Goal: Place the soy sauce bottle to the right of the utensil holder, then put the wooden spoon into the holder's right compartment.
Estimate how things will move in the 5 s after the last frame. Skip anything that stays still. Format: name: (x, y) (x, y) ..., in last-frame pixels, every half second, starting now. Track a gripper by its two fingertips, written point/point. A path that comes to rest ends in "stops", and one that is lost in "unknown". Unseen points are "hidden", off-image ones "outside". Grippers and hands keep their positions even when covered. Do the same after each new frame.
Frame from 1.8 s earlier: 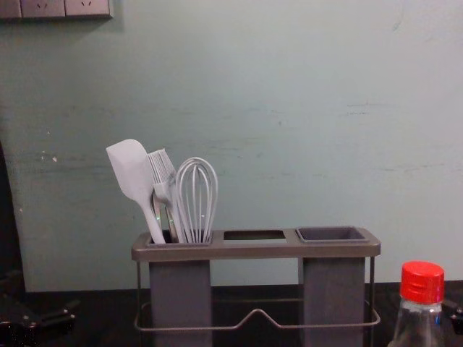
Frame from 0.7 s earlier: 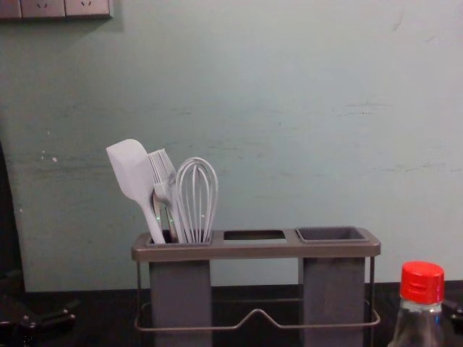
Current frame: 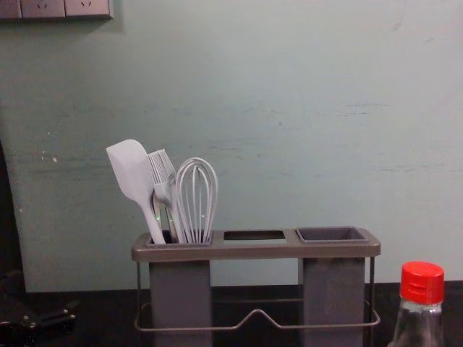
soy sauce bottle with red cap: (419, 318) (419, 318) (419, 318) (419, 318) (419, 318) (422, 316) (424, 314) (427, 312) (450, 303) (454, 297) (441, 292)
right gripper: outside outside outside (405, 309)/(459, 277) (369, 296)/(424, 264) (377, 285)/(422, 260) (385, 275)/(420, 256) (393, 265)/(417, 252) (427, 247)/(449, 234) (432, 236)/(453, 224) (414, 229)/(435, 218)

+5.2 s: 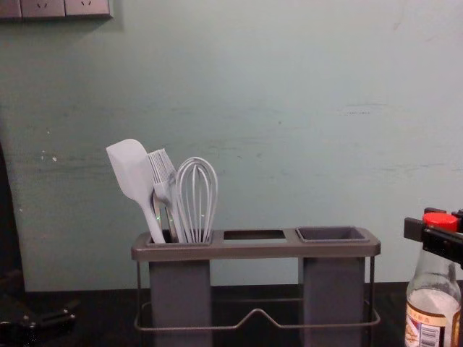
soy sauce bottle with red cap: (435, 291) (422, 291) (412, 290) (408, 293) stops
right gripper: (407, 228)/(427, 218) (395, 227)/(415, 217) (385, 224)/(407, 215) (380, 216)/(412, 204) (382, 209)/(423, 194) (404, 207)/(452, 189) (410, 235)/(457, 213) (372, 320)/(426, 281) (356, 345)/(407, 309) (354, 346)/(404, 313) outside

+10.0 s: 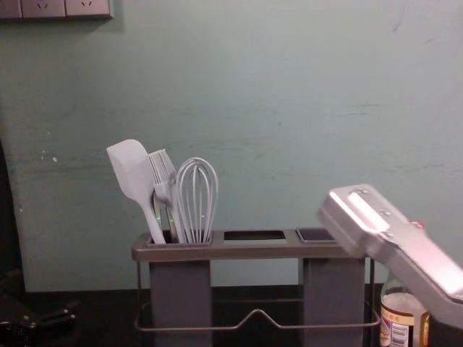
wooden spoon: hidden hidden hidden (427, 292) (431, 271) (434, 250) (439, 207) (449, 133) (459, 58) (422, 103) (372, 96)
right gripper: outside outside outside (379, 306)/(449, 264) (382, 280)/(454, 242) (386, 255)/(459, 219) (392, 200)/(462, 171) (401, 101)/(462, 86) (411, 1)/(462, 0) (366, 11)/(433, 0) (327, 27)/(391, 0)

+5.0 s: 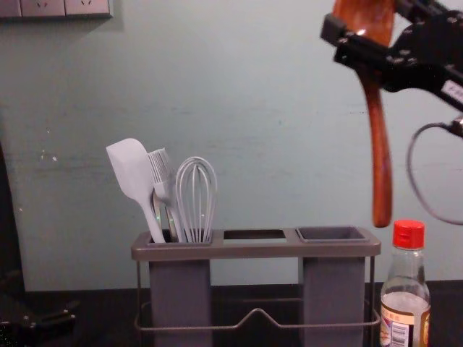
wooden spoon: (372, 96) (338, 102) (319, 109) (313, 123) (317, 144) (322, 170) (327, 198) (334, 221) (345, 226) stops
right gripper: (327, 27)/(391, 0) (298, 50)/(357, 21) (281, 65)/(336, 35) (275, 79)/(330, 50) (279, 100)/(334, 70) (285, 121)/(340, 89) (291, 141)/(345, 108) (297, 151)/(352, 117) (307, 124)/(370, 90) (331, 124)/(400, 87) outside

